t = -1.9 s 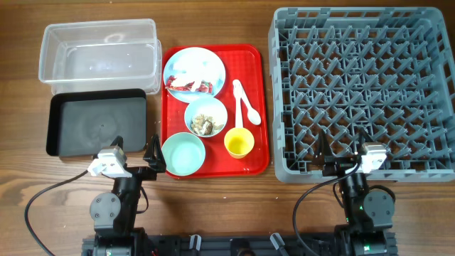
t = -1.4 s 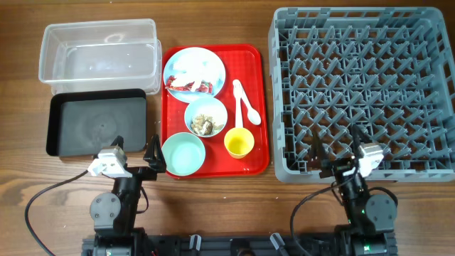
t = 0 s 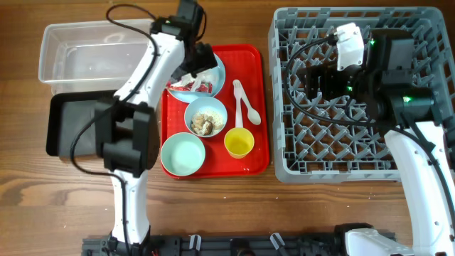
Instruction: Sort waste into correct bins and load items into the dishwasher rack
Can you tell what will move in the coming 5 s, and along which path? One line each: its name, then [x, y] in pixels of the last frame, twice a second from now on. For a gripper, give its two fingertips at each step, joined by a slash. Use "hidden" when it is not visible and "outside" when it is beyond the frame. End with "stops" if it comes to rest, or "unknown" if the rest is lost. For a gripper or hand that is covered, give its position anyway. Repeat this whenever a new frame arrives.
crumpled white napkin: [193, 73] [181, 59] [147, 41] [120, 61] stops
red wrapper: [189, 85] [182, 68] [143, 54] [113, 77] stops
light blue bowl: [205, 117] [205, 117] [205, 117] [205, 117] [206, 115] [192, 108] [146, 105] [118, 104] [105, 95] [146, 101] [198, 116]
rice and food scraps: [206, 123] [206, 123] [206, 123] [206, 123] [207, 121] [193, 114] [144, 111] [117, 119] [111, 124] stops
robot's left gripper: [181, 77]/[209, 66] [192, 80]/[192, 79] [112, 46]/[120, 39] [184, 72]/[212, 70] [225, 113]/[235, 115] [226, 117]/[226, 117] [156, 94]/[156, 94] [102, 90]/[102, 90] [90, 87]/[90, 87] [158, 82]/[158, 82] [205, 118]/[218, 119]
robot's right gripper: [299, 73]/[334, 62] [299, 75]/[334, 64] [299, 75]/[334, 64] [299, 76]/[334, 65] [299, 78]/[334, 67] [299, 78]/[334, 67] [299, 78]/[334, 67] [299, 77]/[334, 67] [299, 77]/[334, 67] [298, 78]/[333, 68] [298, 81]/[333, 71]

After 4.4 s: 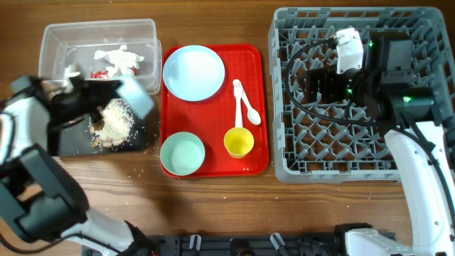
light blue bowl: [135, 97] [191, 114] [199, 116] [199, 116] [199, 116] [199, 116] [199, 116] [199, 116] [199, 116] [217, 89] [296, 25]
yellow cup: [239, 142] [239, 142] [239, 142] [243, 125] [246, 95] [250, 75] [286, 113] [307, 152] [305, 157] stops
robot's left gripper: [124, 83]/[124, 83] [214, 117]/[215, 117] [217, 113]/[241, 123] [230, 137]/[230, 137] [221, 82]/[221, 82] [224, 85]/[224, 81] [193, 101]/[210, 96] [181, 103]/[202, 99] [160, 83]/[183, 77] [124, 91]/[149, 80] [119, 88]/[151, 73]
robot's right gripper: [298, 78]/[334, 68] [298, 80]/[333, 70] [298, 81]/[333, 71] [298, 80]/[330, 72] [260, 77]/[263, 65] [227, 87]/[228, 78] [305, 120]/[327, 126] [296, 145]/[323, 150] [261, 71]/[288, 73] [218, 117]/[218, 117] outside

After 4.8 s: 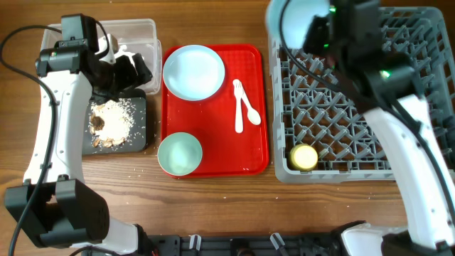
light blue plate: [194, 73] [194, 73] [194, 73] [194, 73] [194, 73] [194, 73] [194, 73] [194, 73] [192, 79] [191, 86] [268, 58]
light blue bowl: [297, 18] [295, 39] [292, 59] [291, 60] hidden [291, 60] stops
mint green bowl: [180, 154] [180, 154] [180, 154] [180, 154] [235, 86] [325, 75] [322, 82] [300, 107] [299, 109] stops
robot's right gripper: [325, 24]/[325, 24] [323, 16]/[324, 16] [272, 44]/[295, 24] [190, 135]/[208, 132] [215, 126]/[215, 126] [354, 78]/[354, 78] [324, 77]/[325, 77] [274, 99]/[292, 83] [202, 83]/[216, 82] [221, 92]/[222, 92] [276, 28]/[276, 28]

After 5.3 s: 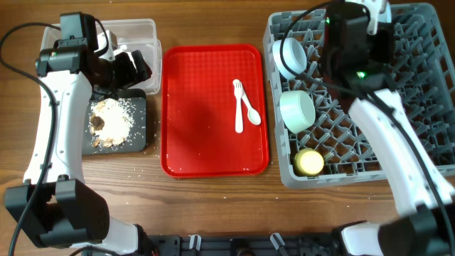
light blue plate: [370, 14] [339, 46] [335, 55] stops
white plastic fork: [238, 106] [238, 106] [238, 106] [238, 106] [239, 104] [240, 101] [338, 117] [330, 131] stops
white plastic spoon: [248, 104] [248, 104] [248, 104] [248, 104] [247, 102] [244, 98] [343, 114] [335, 127] stops
robot's right gripper: [389, 26]/[389, 26] [323, 59]/[357, 44] [227, 79]/[250, 76] [230, 90]/[247, 92] [238, 100]/[242, 101] [239, 92]/[240, 92] [339, 96]/[340, 96] [328, 104]/[354, 99] [329, 91]/[373, 80] [342, 57]/[393, 43] [320, 126]/[362, 114]

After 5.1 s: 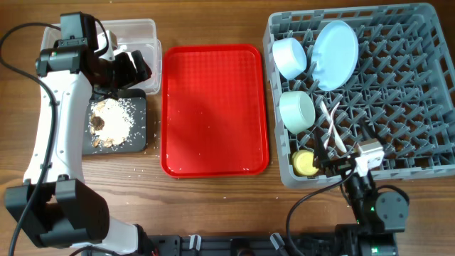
robot's left gripper: [119, 87]/[150, 73] [119, 87]/[150, 73] [119, 87]/[150, 73] [118, 90]/[150, 76] [111, 67]/[151, 67] [121, 121]/[158, 124] [119, 135]/[157, 136] [123, 135]/[160, 137] stops
robot's right gripper: [316, 130]/[358, 120] [304, 139]/[343, 123] stops

